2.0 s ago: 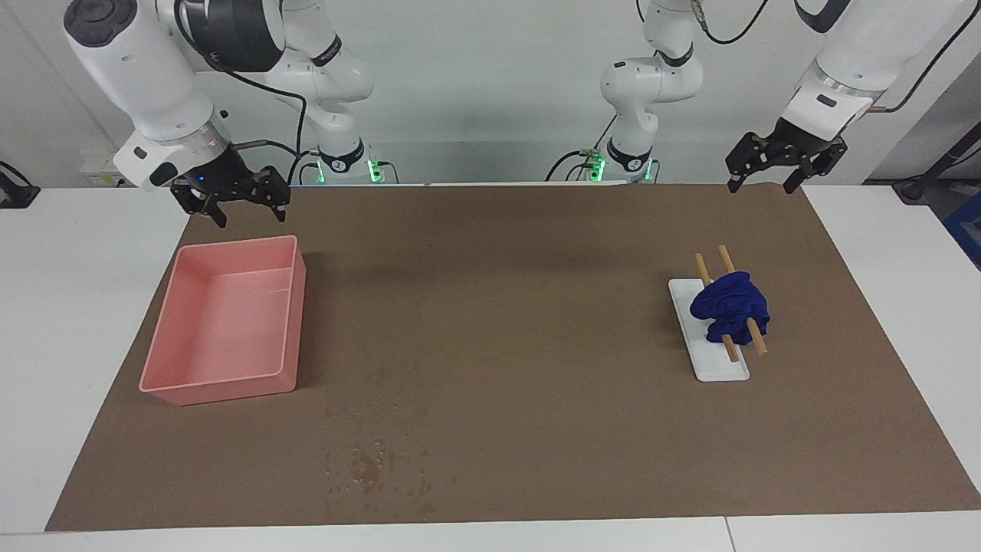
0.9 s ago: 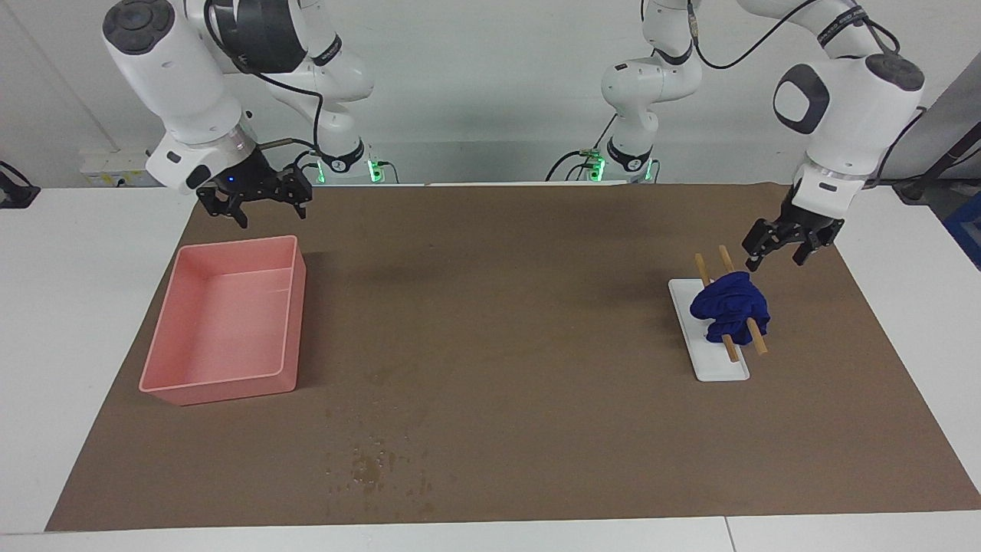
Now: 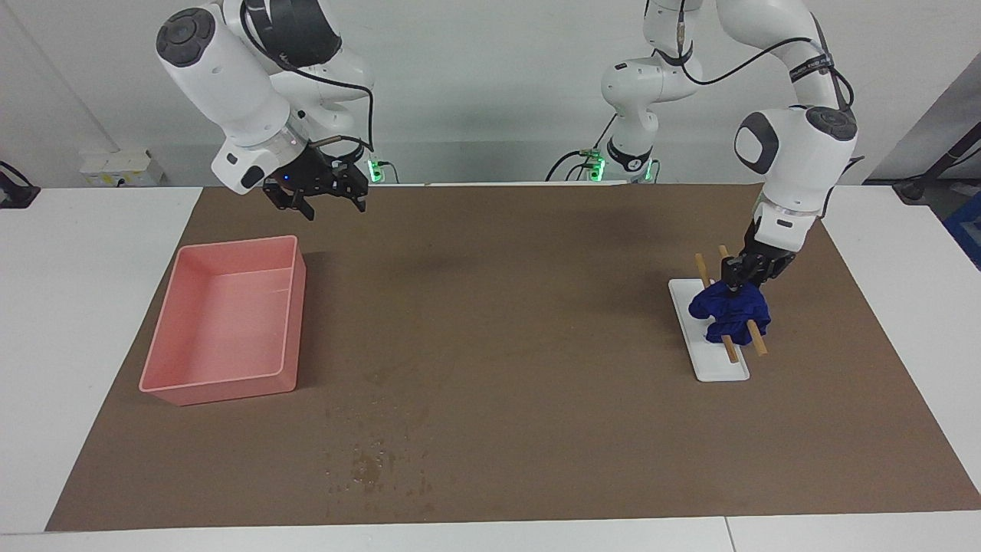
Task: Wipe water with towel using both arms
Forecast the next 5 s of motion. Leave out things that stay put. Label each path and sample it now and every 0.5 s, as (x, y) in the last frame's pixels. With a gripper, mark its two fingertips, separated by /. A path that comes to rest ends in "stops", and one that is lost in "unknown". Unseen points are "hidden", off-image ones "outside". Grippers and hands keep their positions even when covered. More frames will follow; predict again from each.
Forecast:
blue towel: (731, 308) (733, 307) (726, 298) (683, 285) (578, 263) (515, 242) (500, 236) (498, 242) (490, 241) (487, 242) (481, 242)
robot's left gripper: (733, 298)/(751, 294) (740, 295)/(752, 292) (744, 292)/(750, 289) (679, 268)/(678, 262) (575, 245)/(572, 238) (504, 223)/(502, 216) (510, 233)/(508, 226) (493, 225)/(491, 219) (488, 223)/(486, 218) stops
robot's right gripper: (313, 216)/(361, 208) (352, 216)/(391, 215) (380, 210)/(411, 218) (383, 208)/(412, 218) (422, 213)/(437, 231) (472, 222)/(486, 243) (464, 224)/(476, 245) (481, 223)/(490, 246) (483, 226)/(490, 248) (489, 238)/(491, 244) (488, 238)/(491, 243)

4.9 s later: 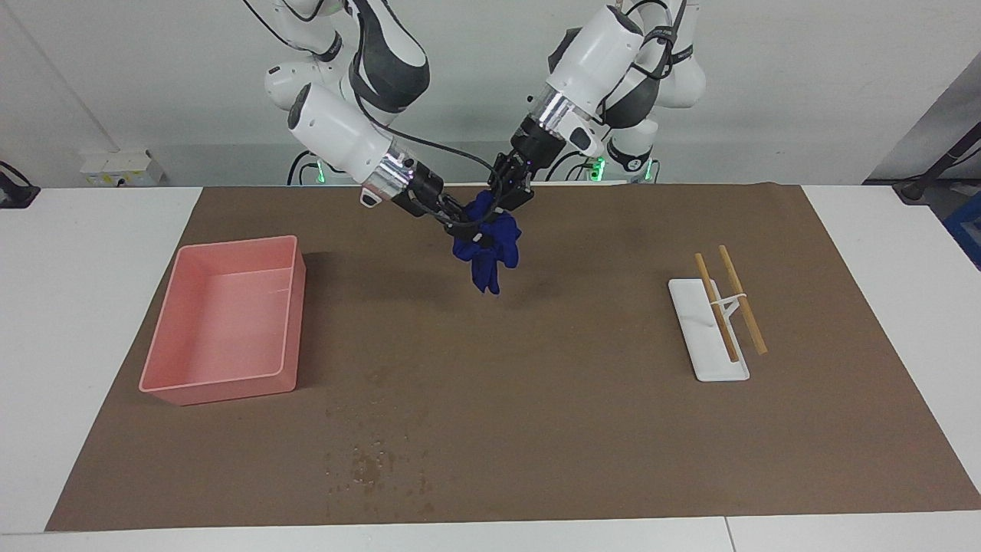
blue towel: (486, 241) (462, 250) (432, 268) (414, 302) (410, 341) (388, 385) (389, 392) (392, 373) (400, 327) (415, 294) (442, 305)
robot's left gripper: (485, 221)/(482, 216) (489, 223)/(484, 200) (573, 237)/(583, 214) (633, 241)/(662, 224) (697, 205)/(745, 199) (698, 193)/(750, 194) (708, 188)/(760, 189) stops
robot's right gripper: (488, 239)/(491, 244) (464, 240)/(472, 240) (435, 249)/(445, 246) (404, 286)/(414, 283) (407, 343)/(417, 338) (376, 392)/(386, 385) (382, 392)/(390, 385) (372, 356)/(381, 350) (375, 315)/(383, 311) (428, 282)/(437, 280) (453, 302)/(462, 299)

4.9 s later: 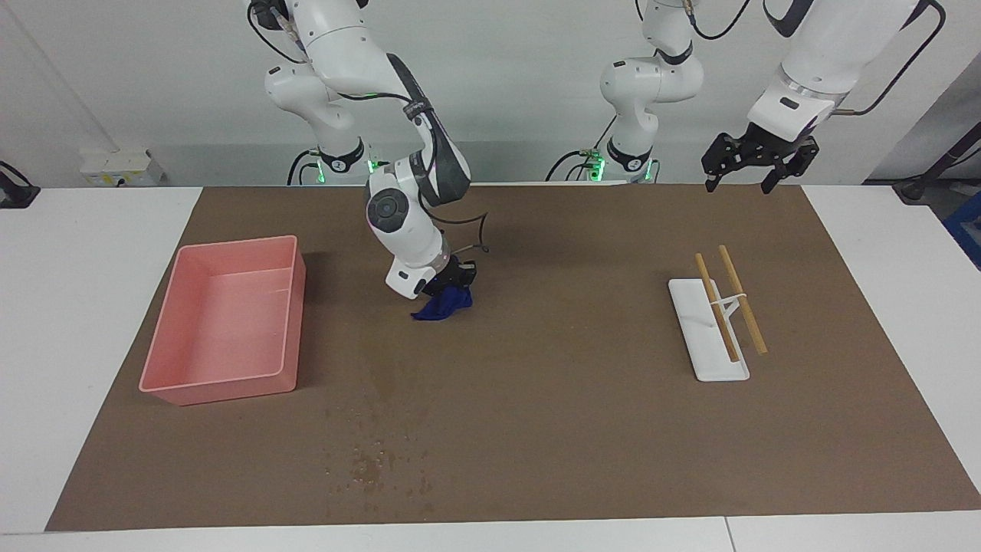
blue towel: (444, 302) (431, 317) (388, 349) (358, 376) (359, 394) (401, 380) (449, 362) (479, 353) (459, 367) (417, 377) (367, 380)
robot's right gripper: (455, 294)/(464, 291) (417, 339)/(426, 334) (366, 373)/(374, 366) (337, 401)/(343, 392) (376, 400)/(383, 393) (429, 371)/(439, 366) (471, 354)/(480, 353) (497, 352)/(505, 352) (458, 367)/(467, 364) (404, 377)/(413, 370) (355, 377)/(364, 368)

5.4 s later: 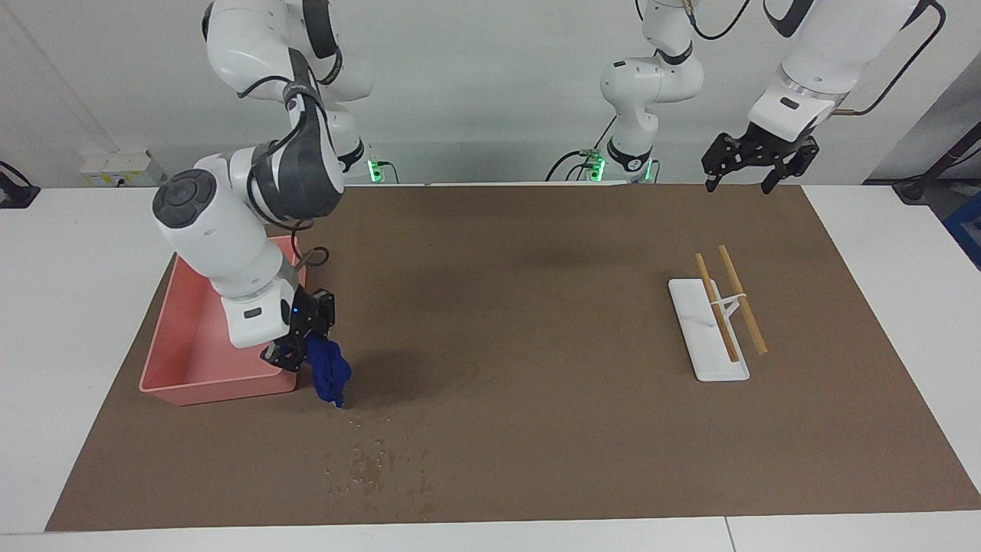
blue towel: (328, 368) (279, 279) (221, 268) (224, 285) (247, 308) (258, 328) stops
robot's right gripper: (320, 361)/(328, 350) (267, 267)/(277, 258) (192, 244)/(202, 235) (200, 268)/(210, 260) (187, 267)/(223, 236) (204, 245)/(251, 212) (264, 204)/(319, 188) (278, 214)/(331, 203) (264, 224)/(318, 216) (263, 227)/(318, 219) (249, 226)/(304, 222)

